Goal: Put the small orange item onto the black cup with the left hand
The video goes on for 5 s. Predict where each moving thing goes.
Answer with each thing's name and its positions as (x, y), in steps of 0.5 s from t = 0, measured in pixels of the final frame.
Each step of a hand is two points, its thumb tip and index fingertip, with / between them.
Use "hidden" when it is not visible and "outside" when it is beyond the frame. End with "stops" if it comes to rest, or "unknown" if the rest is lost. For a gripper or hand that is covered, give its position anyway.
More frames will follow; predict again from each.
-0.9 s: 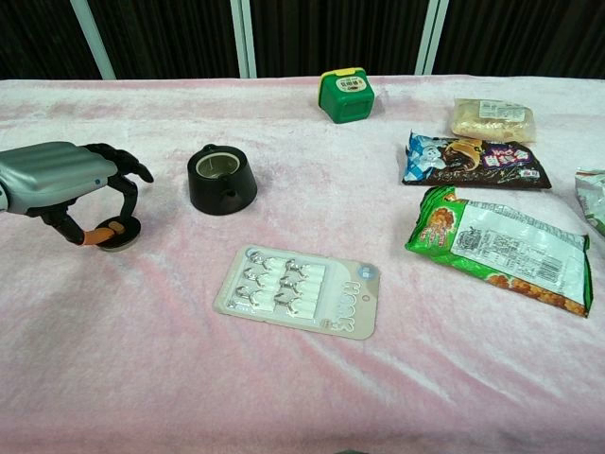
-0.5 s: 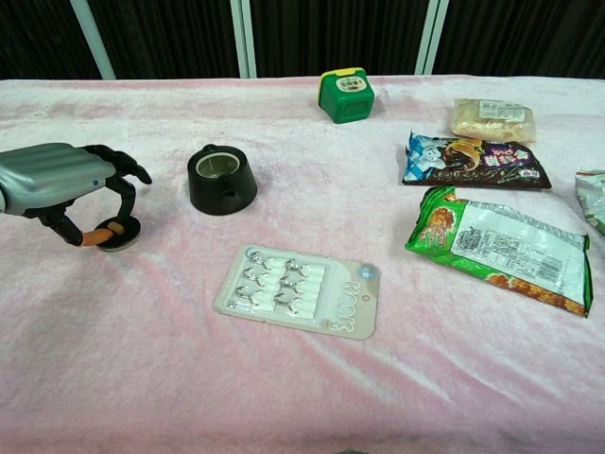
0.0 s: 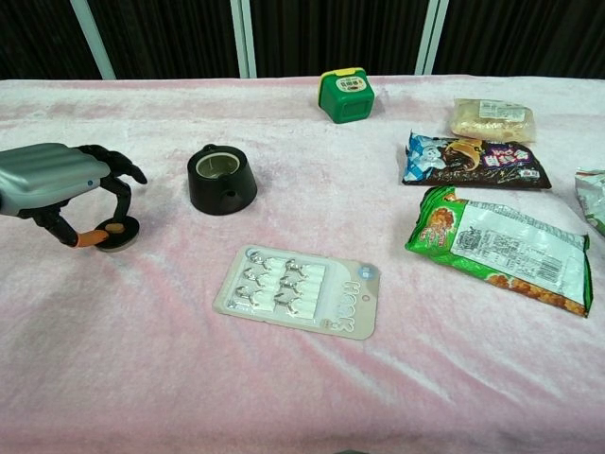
black lid with orange knob: (116, 234) (117, 233) (120, 230) (126, 171) (196, 135) (216, 148) (220, 156) (221, 159) stops
left robot hand: (108, 234)/(115, 223) (112, 228)/(119, 220) (114, 224)/(123, 219) (118, 166)/(126, 158) (188, 129)/(196, 121) (210, 143)/(217, 135) (215, 151)/(222, 144) (216, 154)/(224, 147) (216, 157)/(223, 150) (215, 161)/(222, 153) (210, 135)/(230, 85)

